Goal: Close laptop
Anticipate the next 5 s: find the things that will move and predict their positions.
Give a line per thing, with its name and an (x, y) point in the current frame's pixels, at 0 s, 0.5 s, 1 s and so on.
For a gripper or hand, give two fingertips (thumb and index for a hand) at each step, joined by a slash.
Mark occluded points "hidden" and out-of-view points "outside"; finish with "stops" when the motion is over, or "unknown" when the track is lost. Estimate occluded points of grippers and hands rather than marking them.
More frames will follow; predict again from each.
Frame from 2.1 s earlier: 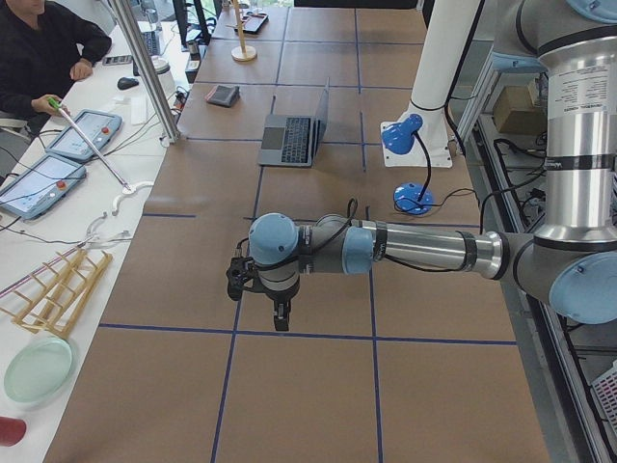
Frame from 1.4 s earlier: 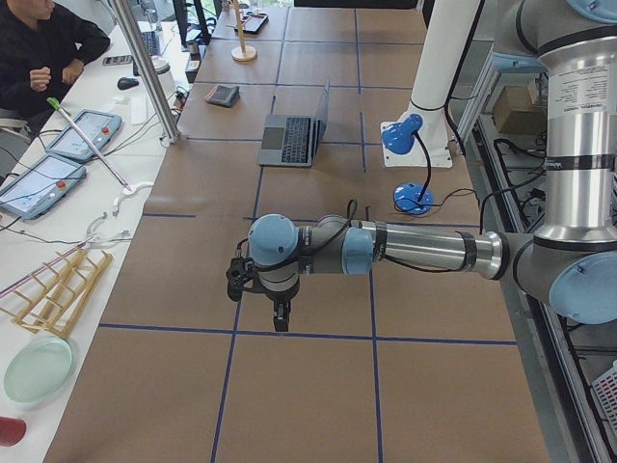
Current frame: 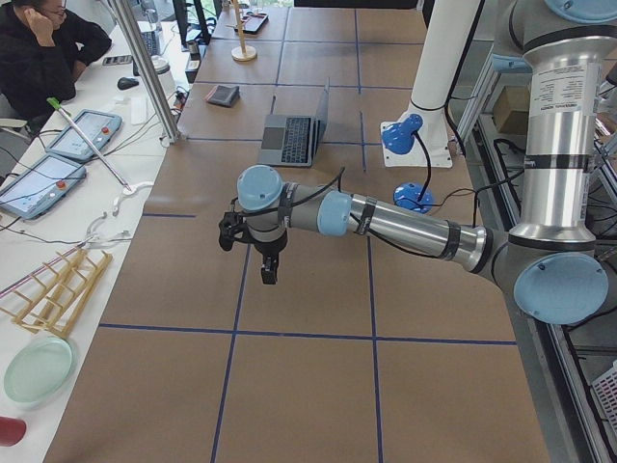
hand on the left: (28, 14)/(32, 10) (28, 14)/(33, 8) (28, 14)/(32, 8) (28, 14)/(32, 9) (28, 14)/(32, 9) (31, 14)/(34, 9) (36, 14)/(39, 9) (64, 27)/(67, 24) (120, 58)/(126, 60) (112, 55)/(118, 58) (114, 56)/(119, 59)
robot's left gripper: (273, 279)/(278, 248) (292, 231)/(294, 204) (300, 206)/(303, 183) (305, 184)/(308, 171) (316, 171)/(318, 164) (329, 163)/(330, 161) (341, 153)/(341, 153) (349, 140)/(349, 140) (351, 134)/(351, 134) (346, 128)/(346, 128) (329, 128)/(329, 128)
robot's right gripper: (312, 1)/outside (310, 3)/outside (305, 12)/(305, 8) (304, 34)/(304, 33) (316, 53)/(315, 53) (329, 68)/(329, 68) (335, 86)/(335, 86) (334, 93)/(334, 93) (334, 97)/(334, 97) stops

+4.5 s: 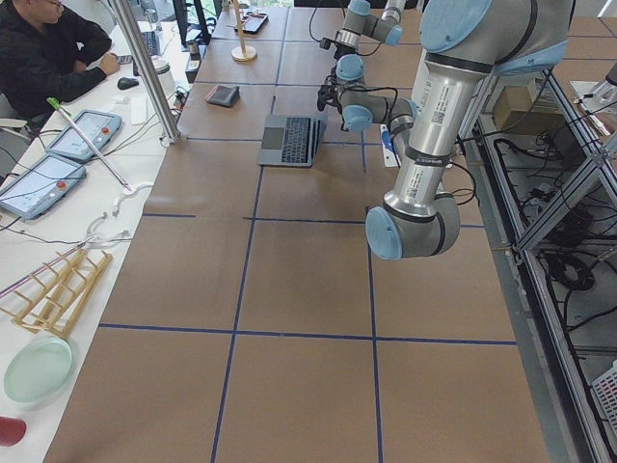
robot's left gripper: (347, 128)/(347, 128) (330, 128)/(330, 128) (318, 124)/(318, 123) (308, 121)/(308, 121) (298, 122)/(298, 122) (292, 124)/(292, 124) (285, 128)/(285, 128) (278, 135)/(278, 135) (271, 141)/(271, 141) (270, 147)/(270, 147) (269, 149)/(269, 149)
robot's right gripper: (333, 97)/(333, 97) (333, 97)/(333, 97) (327, 96)/(327, 96) (310, 95)/(310, 95) (299, 95)/(299, 95) (294, 100)/(294, 100) (286, 107)/(286, 107) (284, 110)/(284, 110) (278, 113)/(278, 113) (275, 111)/(275, 111) (273, 109)/(273, 109)

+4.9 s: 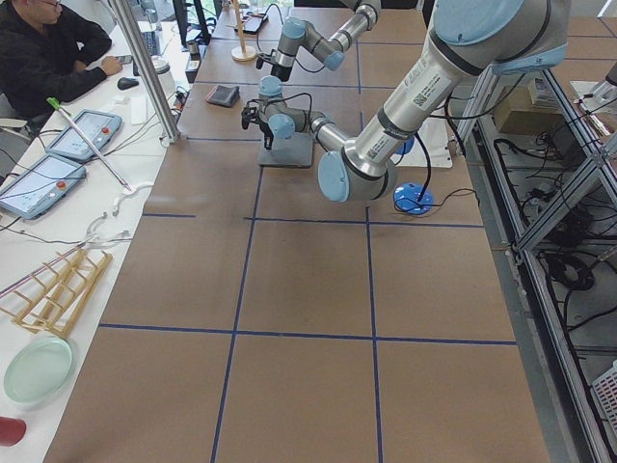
robot's left gripper: (269, 149)/(270, 149) (263, 145)/(264, 142) (257, 149)/(258, 133) (253, 169)/(259, 150) (246, 221)/(255, 197) (258, 300)/(263, 268) (269, 343)/(271, 306) (279, 354)/(281, 317) stops
robot's right gripper: (273, 109)/(273, 109) (271, 103)/(271, 103) (272, 78)/(273, 75) (288, 41)/(287, 31) (306, 11)/(304, 3) (316, 5)/outside (325, 8)/(325, 1) (329, 9)/(329, 2) stops

